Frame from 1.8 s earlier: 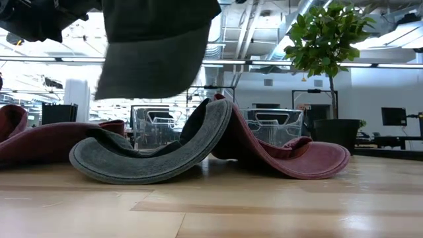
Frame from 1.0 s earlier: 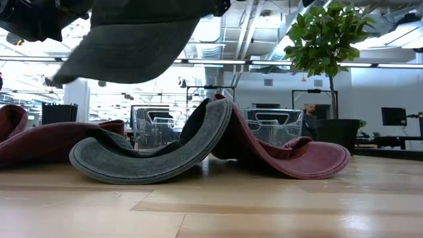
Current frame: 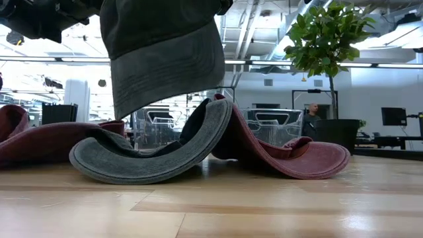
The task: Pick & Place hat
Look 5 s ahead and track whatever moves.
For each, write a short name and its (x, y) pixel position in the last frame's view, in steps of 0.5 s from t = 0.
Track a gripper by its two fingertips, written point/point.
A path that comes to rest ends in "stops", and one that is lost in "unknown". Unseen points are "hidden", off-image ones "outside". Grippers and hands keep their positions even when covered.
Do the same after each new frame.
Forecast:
dark gray baseball cap: (162, 46) (169, 54) (176, 48) (188, 41) (201, 35) (208, 37) (210, 37) (206, 38) (200, 39) (194, 44) (190, 49)
robot's left gripper: outside outside outside (152, 3)/outside (158, 12)/(147, 2) (160, 5)/outside outside outside (174, 25)/(165, 17) outside outside

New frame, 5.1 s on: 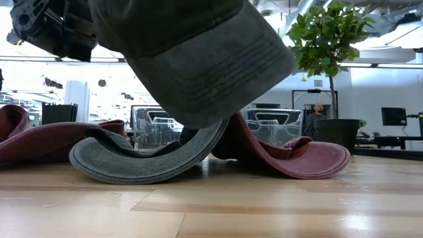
dark gray baseball cap: (190, 50) (206, 50) (218, 48) (225, 44) (222, 42) (217, 38) (210, 47) (197, 53) (167, 59) (153, 50) (156, 32)
robot's left gripper: outside outside outside outside (162, 1)/outside (162, 0)/outside outside outside outside outside outside
robot's right gripper: outside outside outside outside outside outside outside outside outside outside (284, 13)/(274, 24)

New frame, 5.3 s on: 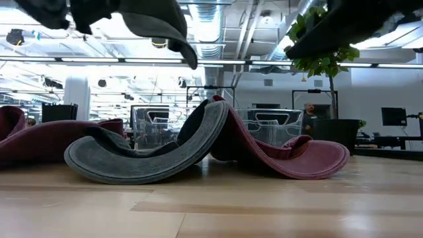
dark gray baseball cap: (157, 21) (166, 48) (174, 74) (175, 87) (176, 99) (179, 107) (179, 112) (179, 114) (179, 116) stops
robot's left gripper: outside (174, 12)/(174, 12) (176, 45)/(176, 45) (177, 72)/(177, 72) (177, 72)/(177, 71) (179, 75)/(176, 71) (174, 79)/(172, 76) (175, 82)/(171, 77) (171, 87)/(167, 80) (176, 75)/(171, 68) (169, 25)/(163, 20)
robot's right gripper: (298, 50)/(288, 57) (296, 79)/(289, 83) (289, 94)/(285, 97) (286, 96)/(283, 98) (288, 96)/(284, 98) (288, 96)/(284, 98) (289, 95)/(285, 98) (291, 95)/(286, 98) (291, 96)/(286, 99) (292, 100)/(287, 103) (296, 111)/(291, 113)

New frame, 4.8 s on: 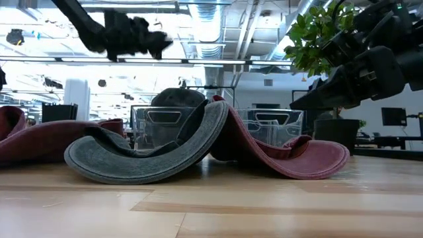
robot's left gripper: (173, 40)/(167, 35) (175, 41)/(172, 37) (178, 64)/(173, 58) (153, 74)/(151, 65) (136, 50)/(134, 36) (142, 55)/(141, 41) stops
robot's right gripper: (295, 107)/(290, 109) (295, 99)/(290, 101) (306, 94)/(299, 96) (326, 71)/(319, 77) (361, 86)/(352, 92) (366, 137)/(364, 143) (340, 148)/(342, 158) (340, 143)/(341, 155) (340, 145)/(341, 156) (334, 145)/(335, 156) (324, 144)/(326, 154)

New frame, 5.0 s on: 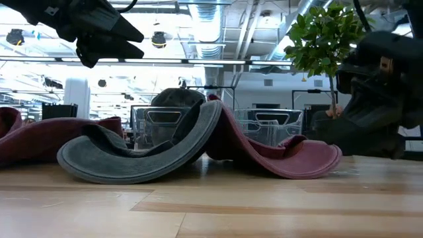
dark gray baseball cap: (143, 147) (143, 147) (143, 147) (143, 147) (143, 147) (143, 147) (143, 147) (152, 148) (158, 140) (150, 94) (160, 36)
maroon baseball cap: (46, 138) (46, 138) (46, 138) (46, 138) (46, 138) (46, 138) (42, 144) (37, 149) (37, 147) (38, 147) (41, 145)
robot's left gripper: (142, 54)/(141, 40) (141, 54)/(139, 39) (141, 54)/(139, 39) (135, 73)/(129, 59) (93, 88)/(58, 85) (80, 114)/(45, 121) (89, 141)/(59, 156) (107, 137)/(78, 155) (103, 132)/(90, 137) (94, 77)/(92, 78) outside
robot's right gripper: (324, 144)/(326, 154) (320, 151)/(324, 157) (312, 123)/(315, 129) (329, 43)/(322, 49) (348, 20)/(337, 28) (370, 14)/(354, 22) (372, 13)/(355, 22) (371, 15)/(355, 23) (370, 16)/(354, 24) (370, 17)/(354, 25) (363, 20)/(348, 27)

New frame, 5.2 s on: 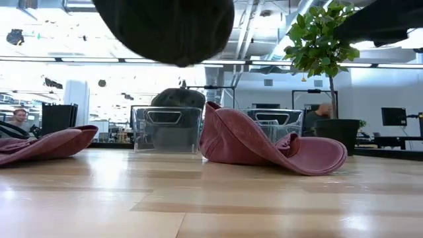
dark gray baseball cap: (165, 15) (187, 3) (190, 3) (192, 1) hidden hidden hidden hidden hidden hidden hidden
robot's right gripper: (342, 29)/(332, 36) (286, 52)/(287, 57) (211, 23)/(210, 33) outside/(216, 7) outside/(205, 3) outside outside outside outside outside outside

